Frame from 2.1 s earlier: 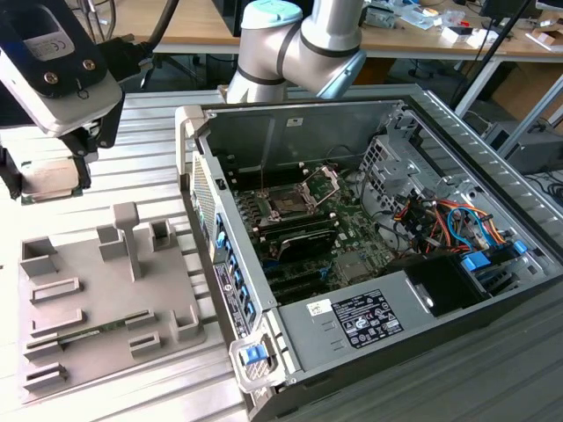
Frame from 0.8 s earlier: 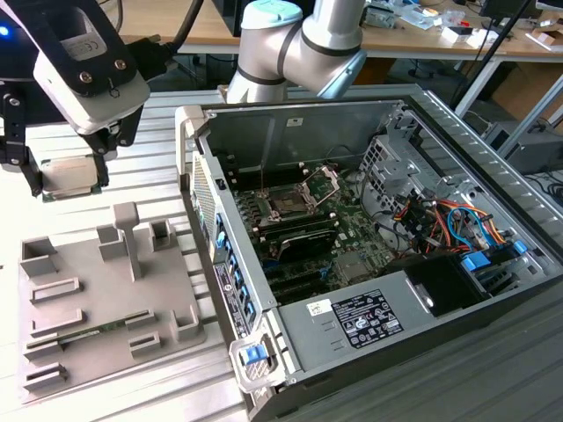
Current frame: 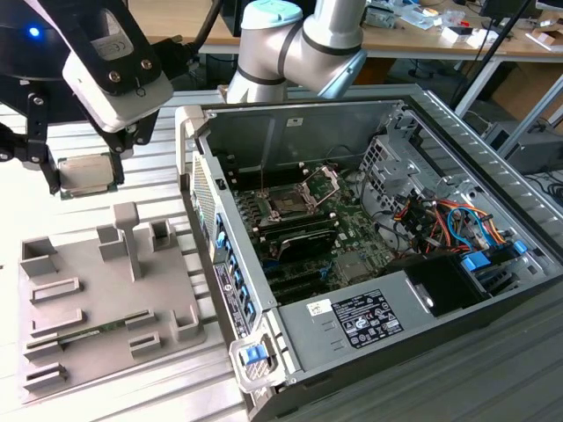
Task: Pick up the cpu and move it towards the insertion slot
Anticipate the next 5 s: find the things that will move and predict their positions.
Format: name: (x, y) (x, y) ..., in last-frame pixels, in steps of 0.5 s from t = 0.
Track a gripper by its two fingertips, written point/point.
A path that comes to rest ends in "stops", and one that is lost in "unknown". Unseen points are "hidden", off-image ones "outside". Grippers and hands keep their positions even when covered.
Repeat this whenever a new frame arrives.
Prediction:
square silver CPU: (87, 175) (93, 175) (99, 174) (101, 174) (104, 173) (106, 173) (111, 173) (116, 172) (121, 172) (126, 171) (132, 170)
black two-finger gripper: (55, 190)/(120, 180) (62, 189)/(125, 180) (69, 188)/(131, 179) (71, 188)/(133, 179) (73, 188)/(135, 179) (75, 188)/(137, 178) (80, 187)/(142, 178) (86, 187)/(147, 177) (91, 186)/(152, 176) (97, 185)/(157, 176) (103, 184)/(163, 175)

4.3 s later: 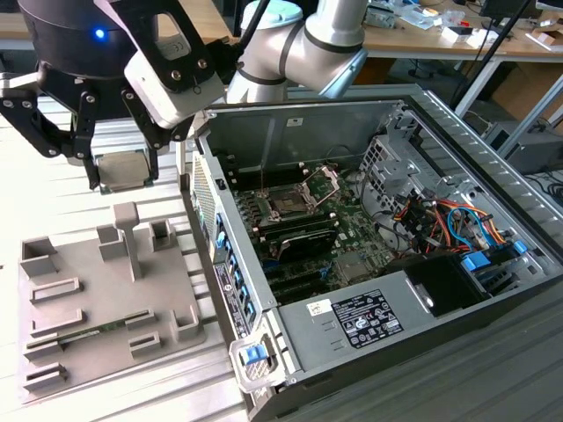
square silver CPU: (124, 171) (130, 171) (136, 170) (142, 169) (147, 168) (153, 168) (159, 167) (165, 166) (172, 166) (179, 165) (186, 164)
black two-finger gripper: (94, 186)/(155, 176) (100, 185)/(160, 175) (107, 184)/(166, 175) (113, 183)/(172, 174) (119, 183)/(177, 174) (125, 182)/(183, 173) (131, 181)/(188, 172) (137, 180)/(193, 172) (144, 180)/(199, 171) (152, 179)/(206, 170) (160, 178)/(213, 169)

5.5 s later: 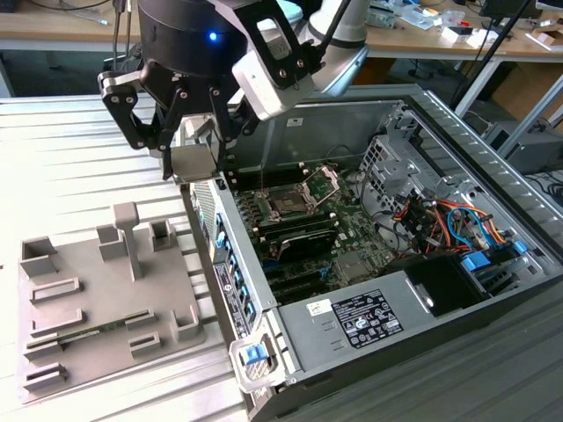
square silver CPU: (194, 164) (201, 163) (208, 161) (213, 161) (216, 161) (218, 160) (221, 160) (224, 160) (227, 160) (230, 159) (233, 159)
black two-finger gripper: (167, 177)/(220, 168) (174, 176)/(226, 167) (182, 175)/(233, 166) (187, 174)/(237, 166) (190, 174)/(240, 165) (192, 173)/(242, 165) (195, 173)/(245, 165) (198, 172)/(248, 164) (201, 172)/(251, 164) (204, 172)/(253, 164) (207, 172)/(256, 164)

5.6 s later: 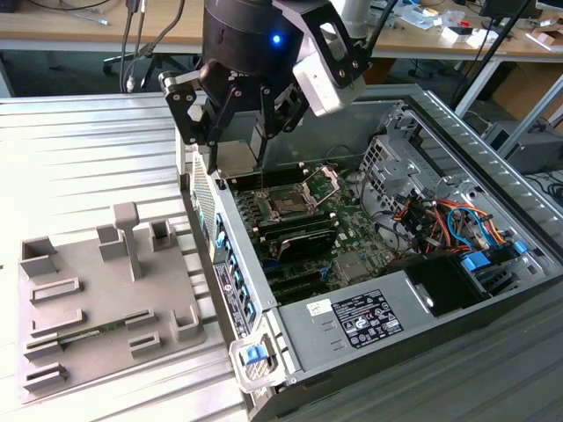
square silver CPU: (237, 158) (241, 158) (246, 157) (251, 157) (253, 157) (256, 156) (260, 156) (264, 156) (268, 155) (272, 155) (277, 154)
black two-finger gripper: (211, 171)/(259, 164) (216, 171)/(264, 163) (221, 170)/(268, 163) (226, 170)/(273, 162) (229, 170)/(275, 161) (231, 170)/(278, 161) (236, 169)/(282, 160) (240, 168)/(285, 160) (245, 168)/(289, 160) (249, 167)/(293, 159) (255, 166)/(298, 159)

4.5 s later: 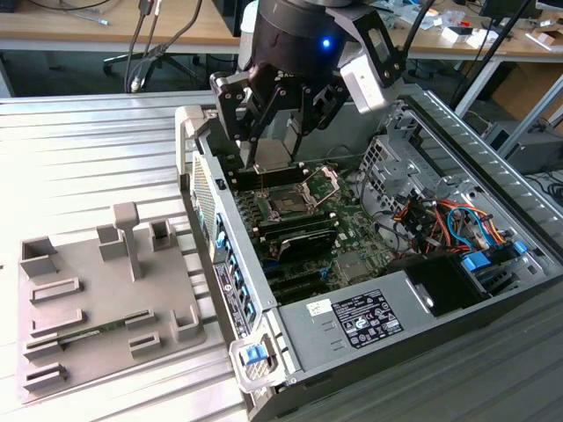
square silver CPU: (272, 155) (277, 154) (283, 154) (289, 153) (294, 153) (299, 153) (302, 153) (306, 152) (310, 152) (320, 151) (332, 150)
black two-finger gripper: (249, 167)/(293, 159) (255, 166)/(298, 159) (261, 166)/(304, 158) (267, 165)/(309, 157) (273, 165)/(315, 157) (278, 164)/(318, 156) (282, 164)/(322, 156) (286, 163)/(325, 156) (289, 163)/(328, 156) (301, 162)/(338, 155) (313, 161)/(349, 154)

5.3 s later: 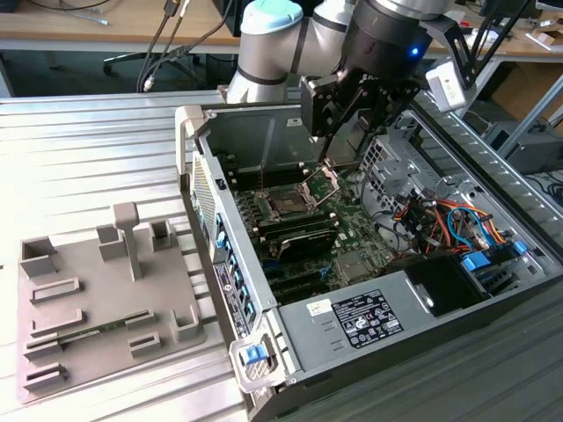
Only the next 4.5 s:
square silver CPU: (340, 149) (344, 149) (348, 148) (351, 148) (355, 148) (358, 147) (361, 147) (364, 147) (369, 146) (372, 146)
black two-finger gripper: (321, 160)/(356, 153) (326, 159)/(361, 152) (329, 159)/(364, 152) (333, 158)/(367, 151) (336, 158)/(370, 151) (339, 158)/(373, 151) (342, 157)/(376, 150) (346, 157)/(379, 150) (350, 157)/(383, 150) (354, 156)/(386, 149)

